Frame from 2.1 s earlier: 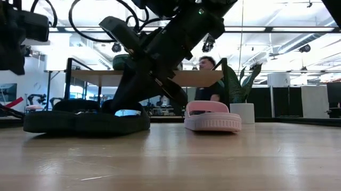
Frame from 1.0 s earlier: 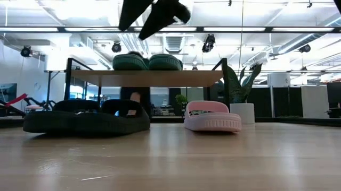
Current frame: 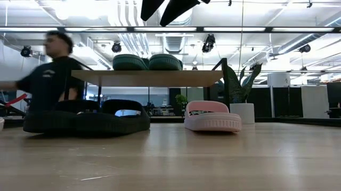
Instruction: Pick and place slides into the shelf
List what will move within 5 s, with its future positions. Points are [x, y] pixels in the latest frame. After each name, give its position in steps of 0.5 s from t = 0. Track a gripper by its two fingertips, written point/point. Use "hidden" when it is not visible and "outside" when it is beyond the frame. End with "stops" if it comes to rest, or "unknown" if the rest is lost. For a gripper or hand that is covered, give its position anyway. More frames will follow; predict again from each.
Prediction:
pink slide sandal: [1, 124] [3, 123] [17, 103] [39, 69] [61, 36] [88, 26] [128, 52] [164, 82] [163, 99] [163, 103] [166, 108]
pink slide sandal: [212, 117] [212, 117] [212, 117] [212, 117] [212, 117] [212, 117] [212, 117] [213, 117] [216, 117] [219, 117] [221, 117]
robot's left gripper: outside outside outside outside [47, 18]/[47, 18] [132, 9]/[132, 9] [164, 70]/[164, 70] [167, 80]/[167, 80] [176, 88]/[176, 88] [171, 96]/[171, 96] [167, 97]/[167, 97]
robot's right gripper: [145, 20]/[162, 26] [145, 20]/[162, 26] [146, 21]/[163, 27] outside/[144, 10] outside outside outside outside outside outside outside

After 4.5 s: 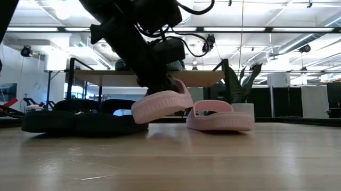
pink slide sandal: [163, 103] [166, 108] [170, 114] [172, 118] [171, 119] [169, 120] [169, 120] [170, 120] [173, 118] [172, 118] [167, 117]
black slide sandal: [60, 118] [59, 118] [57, 118] [55, 118] [55, 118] [55, 118] [55, 118] [55, 118] [55, 118] [55, 118] [73, 118]
black slide sandal: [113, 119] [113, 119] [114, 118] [114, 118] [114, 118] [114, 118] [114, 118] [114, 118] [116, 118] [116, 118] [121, 118]
robot's left gripper: [171, 96]/[171, 96] [167, 97]/[167, 97] [171, 97]/[174, 101] [164, 100]/[167, 104] [153, 52]/[156, 51] outside outside outside outside outside [51, 131]/[51, 131]
robot's right gripper: outside outside outside outside outside outside [209, 76]/[210, 77] [155, 117]/[156, 118] [163, 111]/[163, 112] [135, 7]/[135, 8] [148, 5]/[148, 6]

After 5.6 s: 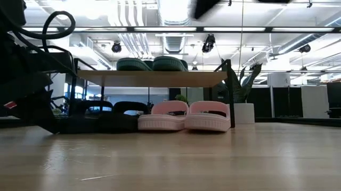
black slide sandal: [84, 118] [84, 118] [84, 118] [84, 118] [83, 118] [84, 118] [88, 118] [91, 117] stops
robot's left gripper: [55, 132]/[55, 132] [54, 97]/[54, 97] [23, 105]/[23, 105] [28, 103]/[28, 103] [31, 104]/[31, 104] [49, 124]/[49, 124] [71, 128]/[71, 128] [74, 108]/[74, 108] [49, 79]/[49, 79] [54, 70]/[54, 70] [71, 90]/[71, 90]
robot's right gripper: [193, 18]/[193, 18] [318, 90]/[319, 90] [216, 124]/[216, 124] [217, 124]/[218, 124] [224, 121]/[225, 121] [219, 104]/[220, 104] [225, 105]/[226, 106] [197, 103]/[197, 103] [162, 130]/[163, 130] [178, 128]/[178, 128] [158, 99]/[158, 100]

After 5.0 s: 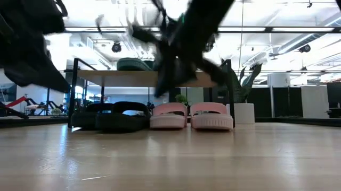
black slide sandal: [124, 118] [127, 118] [131, 117] stops
robot's left gripper: [71, 90]/[71, 90] [113, 121]/[113, 121] [129, 117]/[129, 117] [112, 96]/[112, 96] [93, 116]/[93, 116] [92, 123]/[92, 123] [137, 84]/[137, 84] [145, 120]/[145, 120] [145, 116]/[145, 116] [175, 108]/[175, 108] [170, 124]/[170, 124]
robot's right gripper: [158, 99]/[158, 100] [175, 14]/[175, 14] [215, 20]/[216, 21] [215, 26]/[216, 26] [215, 22]/[216, 22] [217, 22]/[218, 22] [255, 14]/[255, 15] [294, 18]/[295, 19] [295, 21]/[296, 22] [307, 25]/[308, 26] [310, 25]/[311, 26]

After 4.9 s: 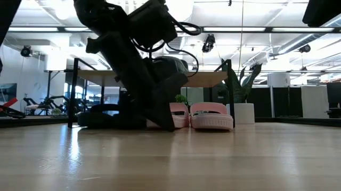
robot's left gripper: [171, 126]/[171, 126] [177, 118]/[177, 118] [103, 43]/[103, 43] [55, 51]/[55, 51] [58, 51]/[58, 51] [64, 50]/[64, 50] outside outside [86, 1]/[86, 1] [72, 33]/[72, 33] [80, 53]/[80, 53]
robot's right gripper: [310, 25]/[311, 26] [299, 31]/[299, 31] [239, 117]/[239, 117] [220, 123]/[221, 123] [220, 127]/[221, 128] [202, 124]/[202, 124] [212, 7]/[212, 8] outside [229, 25]/[229, 25] [229, 49]/[229, 49] [221, 43]/[221, 43]

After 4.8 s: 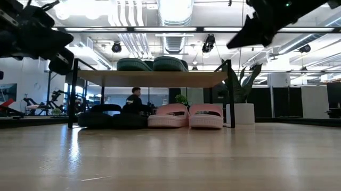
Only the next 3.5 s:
robot's left gripper: [70, 44]/[70, 44] [81, 53]/[81, 53] [85, 54]/[85, 54] stops
robot's right gripper: [228, 50]/[228, 50] [236, 39]/[236, 39] [262, 41]/[262, 41] [263, 47]/[263, 47] [263, 63]/[263, 63] stops

